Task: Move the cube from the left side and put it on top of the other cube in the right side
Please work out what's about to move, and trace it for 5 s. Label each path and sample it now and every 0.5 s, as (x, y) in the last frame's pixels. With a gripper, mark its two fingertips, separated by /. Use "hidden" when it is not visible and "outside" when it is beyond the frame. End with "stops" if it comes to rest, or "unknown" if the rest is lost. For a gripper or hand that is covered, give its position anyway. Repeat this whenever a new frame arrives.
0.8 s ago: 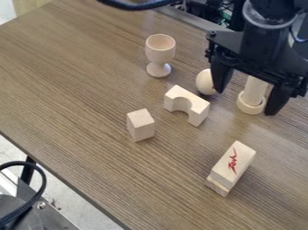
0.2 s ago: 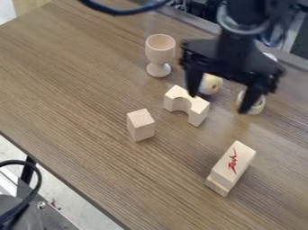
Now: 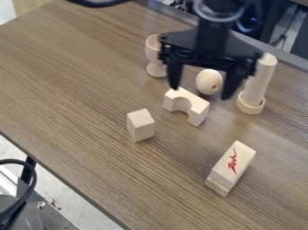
small wooden cube: (141, 125) (141, 125) (141, 125) (141, 125) (141, 125) (141, 125) (141, 125) (143, 126) (160, 116) (185, 106) (215, 109)
black robot gripper: (174, 89)/(225, 99) (142, 88)/(191, 87) (132, 99)/(178, 94) (128, 104)/(172, 99) (127, 103)/(168, 99) (127, 105)/(167, 102) (124, 114)/(164, 110) (124, 119)/(158, 116) (142, 109)/(173, 106) (167, 97)/(197, 96) (197, 97)/(230, 100)

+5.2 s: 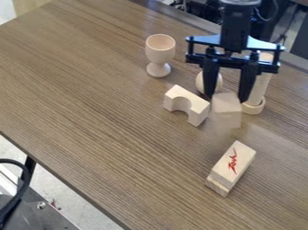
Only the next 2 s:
small wooden cube: (226, 111) (233, 126) (236, 134) (238, 141) (240, 149)
black robot gripper: (209, 97)/(242, 102) (217, 112)/(250, 118) (219, 120)/(252, 126) (222, 127)/(254, 134) (224, 134)/(257, 142)

